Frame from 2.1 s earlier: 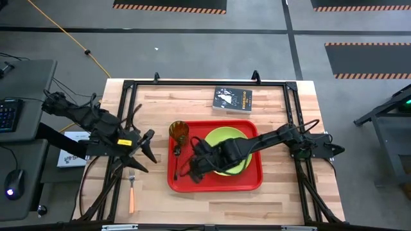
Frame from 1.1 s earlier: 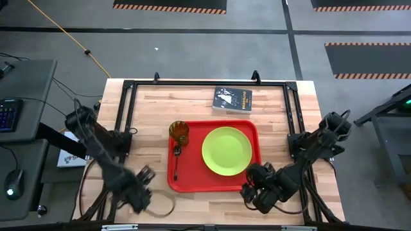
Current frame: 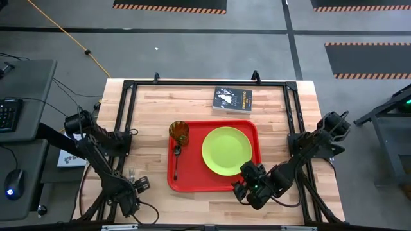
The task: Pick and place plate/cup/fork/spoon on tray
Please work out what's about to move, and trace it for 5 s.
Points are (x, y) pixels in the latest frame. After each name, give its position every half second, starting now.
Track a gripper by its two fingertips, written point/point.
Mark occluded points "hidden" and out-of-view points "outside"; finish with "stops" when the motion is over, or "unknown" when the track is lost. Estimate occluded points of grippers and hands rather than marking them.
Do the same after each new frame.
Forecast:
fork with peach handle: (132, 191) (133, 190) (137, 188) (147, 188) hidden (196, 164) (192, 162) stops
robot's left gripper: (136, 189)/(126, 194) (137, 189)/(135, 189) (138, 186)/(137, 187) (162, 181)/(160, 181) (191, 187)/(189, 188) (199, 168)/(197, 168) (188, 164)/(187, 164) (193, 162)/(189, 163) (192, 159)/(185, 162) (189, 160)/(188, 164) (169, 125)/(169, 125)
robot's right gripper: (231, 184)/(240, 176) (231, 186)/(240, 177) (229, 186)/(238, 178) (228, 183)/(237, 176) (229, 184)/(237, 176) (229, 185)/(238, 176) (229, 184)/(237, 175) (228, 182)/(237, 174) (228, 182)/(236, 174) (224, 178)/(233, 171) (218, 157)/(219, 156)

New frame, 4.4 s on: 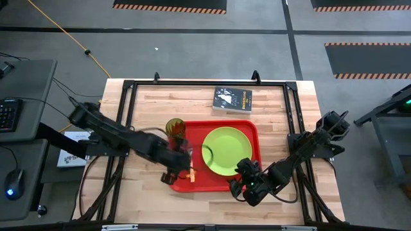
robot's left gripper: (186, 161)/(184, 167) (173, 131)/(173, 131) (162, 119)/(162, 119) (158, 118)/(158, 118) (159, 127)/(159, 127) (159, 130)/(159, 130) stops
robot's right gripper: (226, 179)/(235, 171) (219, 164)/(221, 162) (214, 146)/(214, 146) (211, 150)/(211, 150) (222, 152)/(222, 152) (230, 157)/(230, 157) (241, 141)/(241, 141) (263, 131)/(263, 131) (259, 137)/(259, 137) stops

